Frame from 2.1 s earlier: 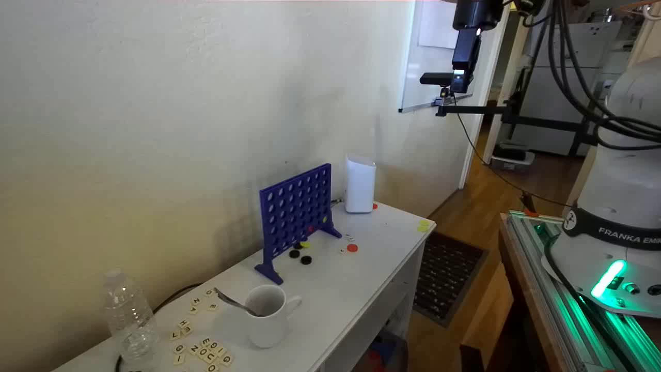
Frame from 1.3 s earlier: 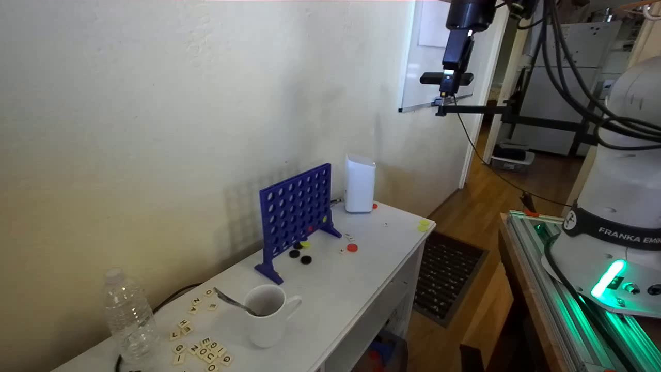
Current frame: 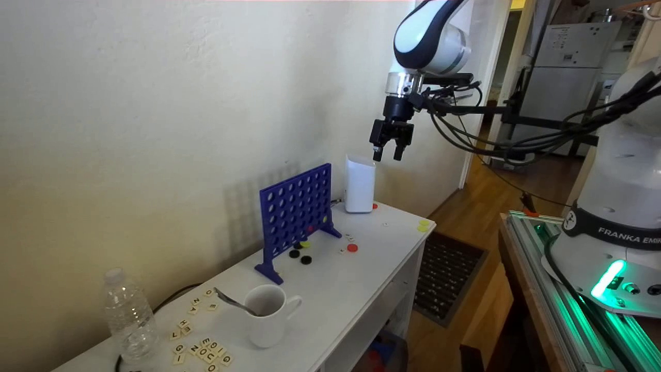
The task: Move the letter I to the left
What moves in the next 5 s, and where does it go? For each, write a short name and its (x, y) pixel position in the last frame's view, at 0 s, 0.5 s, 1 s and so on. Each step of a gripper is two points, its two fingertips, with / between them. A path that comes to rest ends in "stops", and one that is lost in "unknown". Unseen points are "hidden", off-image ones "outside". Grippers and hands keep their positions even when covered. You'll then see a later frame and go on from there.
gripper: (397, 160)/(378, 161) (403, 174)/(379, 167) (413, 193)/(387, 189) (411, 190)/(384, 186) (398, 197)/(373, 190) (401, 208)/(376, 203) (398, 215)/(374, 211) (399, 220)/(375, 216) (398, 223)/(376, 221) (395, 224)/(377, 223) (389, 226)/(374, 225)

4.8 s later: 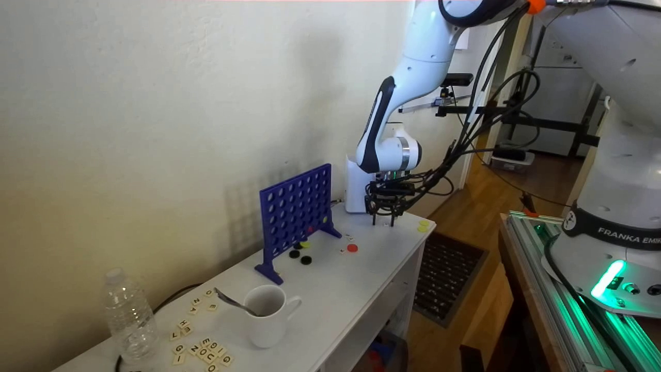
cream letter I tile: (385, 225) (378, 225) (368, 221) (346, 220) (348, 230) hidden hidden hidden hidden hidden hidden
gripper: (392, 225)/(375, 224) (384, 225)/(377, 225) (371, 221)/(365, 221) (350, 220)/(343, 220) (350, 230)/(343, 230) (312, 233)/(307, 235) (254, 243)/(251, 248) (213, 258)/(210, 265) (213, 262)/(210, 269) (206, 265)/(202, 272) (204, 268)/(201, 275)

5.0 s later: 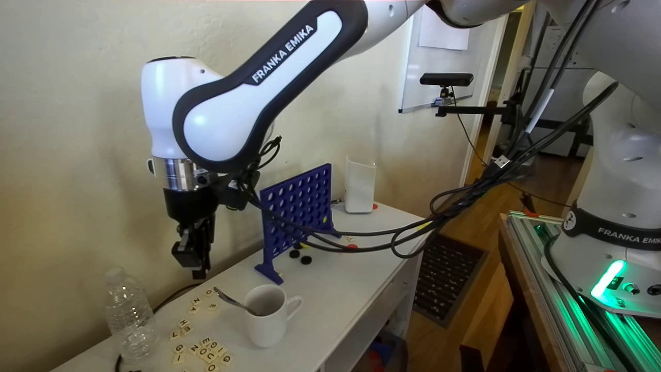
gripper: (204, 268)/(201, 275) (209, 271)/(205, 278) (213, 274)/(210, 280) (218, 283)/(215, 289) (215, 299)/(213, 306) (219, 305)/(217, 312) (231, 308)/(230, 315) (231, 312)/(231, 318) (224, 310)/(224, 317) (208, 308)/(208, 315) (206, 305)/(206, 321)

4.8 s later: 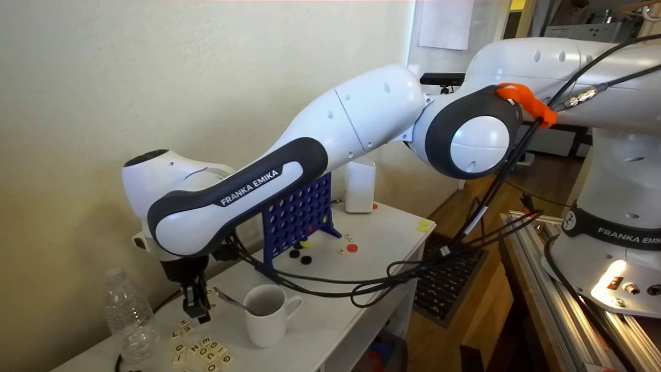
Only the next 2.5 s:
gripper: (207, 308)/(206, 317) (196, 300)/(195, 327) (199, 303)/(196, 334) (160, 264)/(137, 299) (136, 214)/(59, 260) (100, 182)/outside

